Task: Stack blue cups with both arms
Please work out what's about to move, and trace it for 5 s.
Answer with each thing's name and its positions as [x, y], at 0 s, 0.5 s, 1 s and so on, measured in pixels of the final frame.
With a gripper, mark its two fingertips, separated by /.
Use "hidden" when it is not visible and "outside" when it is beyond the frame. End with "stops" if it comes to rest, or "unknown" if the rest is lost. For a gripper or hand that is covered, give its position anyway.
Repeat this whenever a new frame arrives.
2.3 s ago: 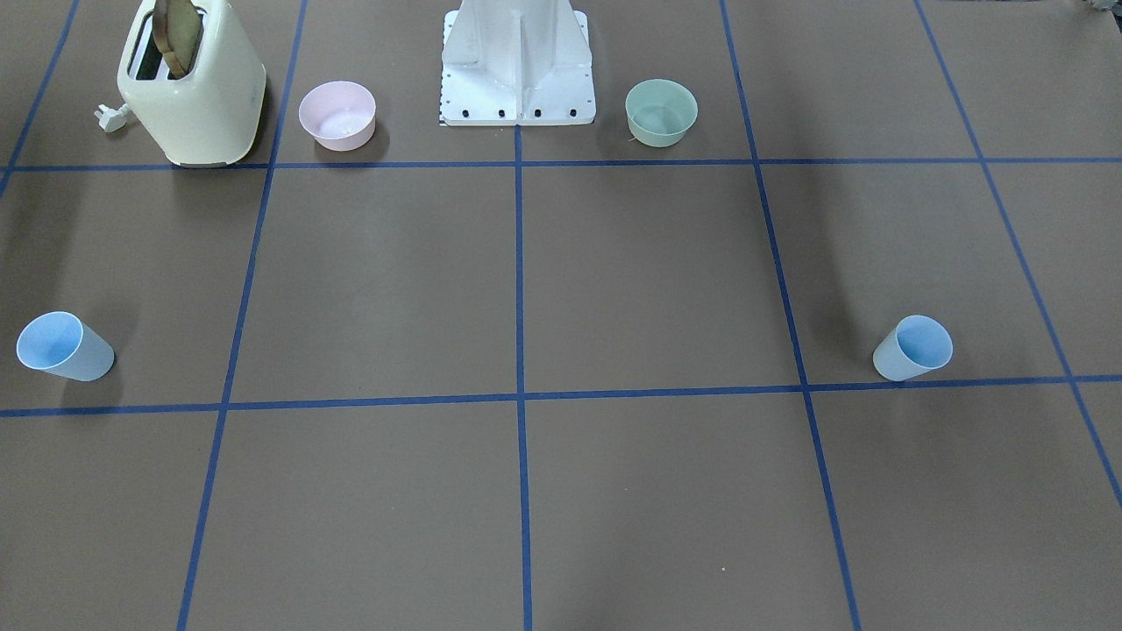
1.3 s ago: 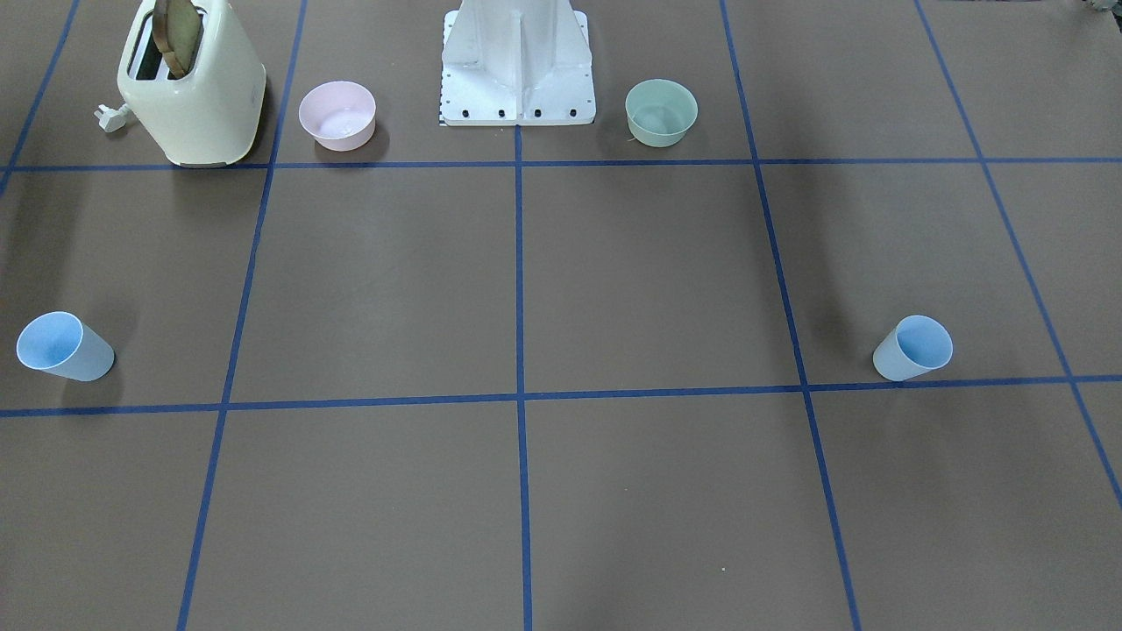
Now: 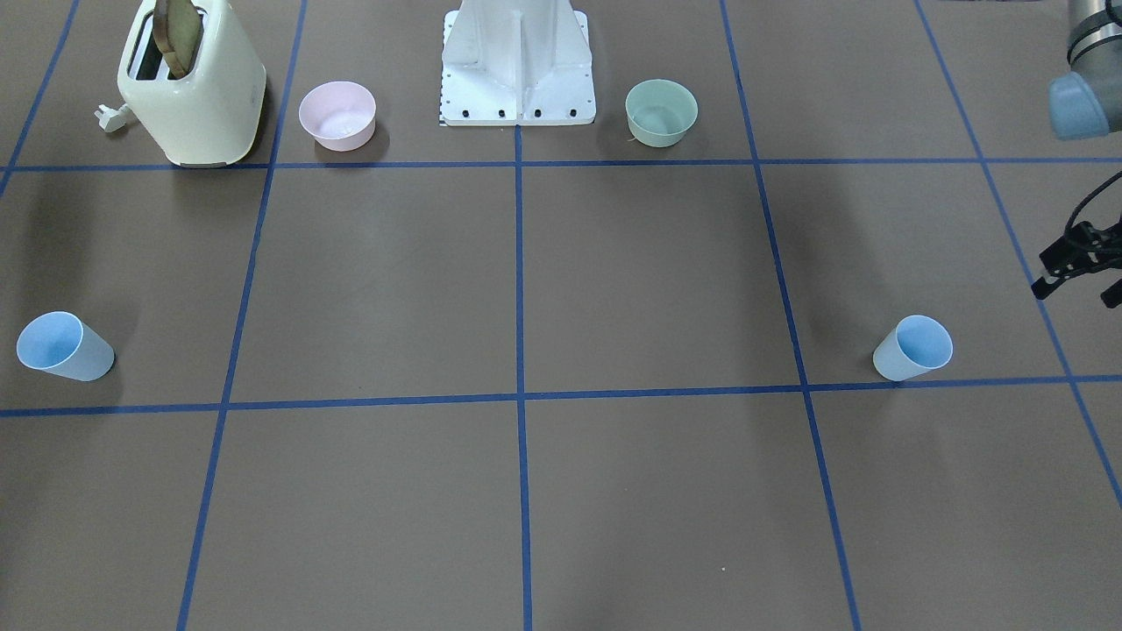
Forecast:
light blue cup: [912, 349] [912, 349] [912, 349] [879, 342] [822, 329] [726, 312] [577, 288] [512, 276] stops
robot's left gripper: [1107, 304]/[1040, 296] [1004, 336]/[942, 333] [988, 354]/[931, 352] [938, 354]/[922, 352] [890, 334]/[888, 334] [717, 317]/[715, 317] [556, 291]/[554, 291] [538, 283]/[536, 283] [542, 282]/[532, 282] [554, 273]/[521, 271] [707, 274]/[636, 269]

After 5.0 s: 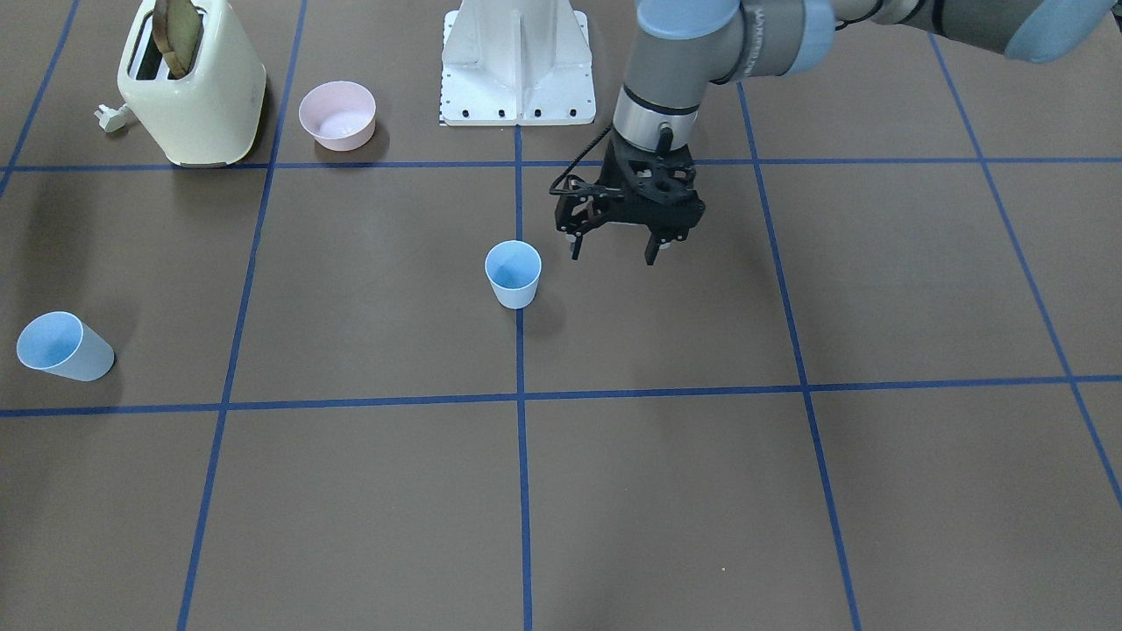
light blue cup: [65, 347] [65, 347] [65, 347] [65, 347] [65, 347] [65, 347] [65, 347] [79, 321] [175, 292] [356, 266] [458, 251]
robot's left gripper: [691, 272]/[621, 267] [1022, 312]/[937, 300] outside outside outside outside outside outside outside outside outside
robot's right gripper: outside outside [9, 326]/outside [25, 334]/outside [54, 339]/outside [68, 364]/outside [64, 377]/[35, 388] [57, 360]/[55, 360] [124, 335]/[122, 336] [338, 297]/[336, 298] [471, 252]/[469, 252]

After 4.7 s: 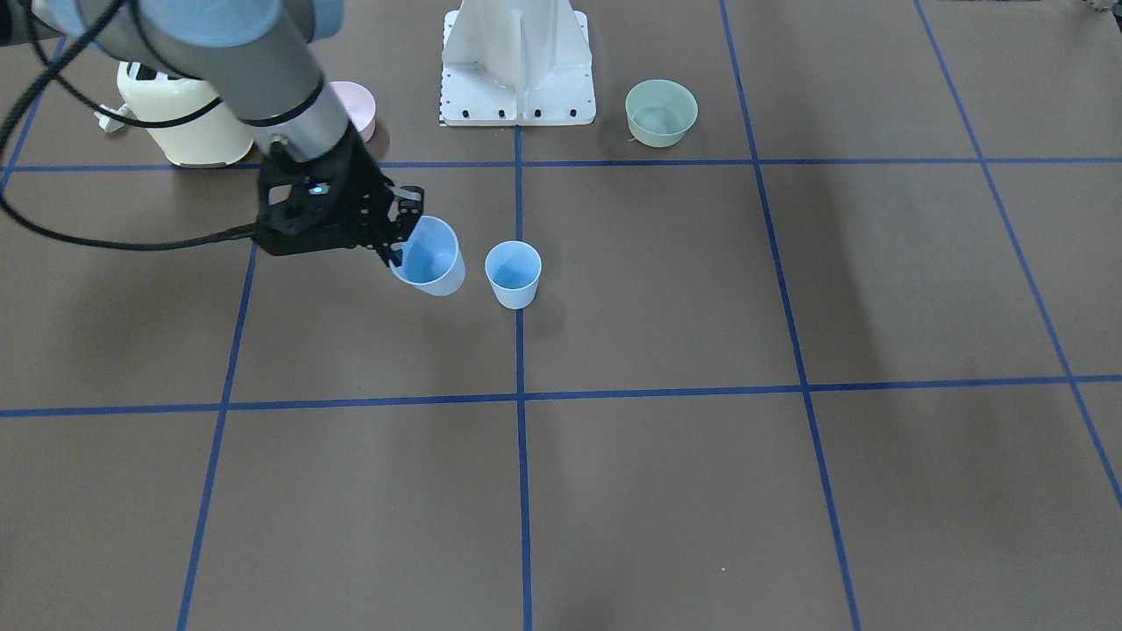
light blue cup: [428, 256] [478, 248] [522, 241] [516, 249] [514, 257] [514, 265] stops
robot's right gripper: [407, 275]/[405, 275] [491, 249]/[489, 250] [498, 255]/[496, 255] [492, 259]/[491, 259] [494, 260]/[489, 260] [510, 266]/[460, 267] [393, 336]/[313, 343] [111, 402]/[12, 424] outside outside outside

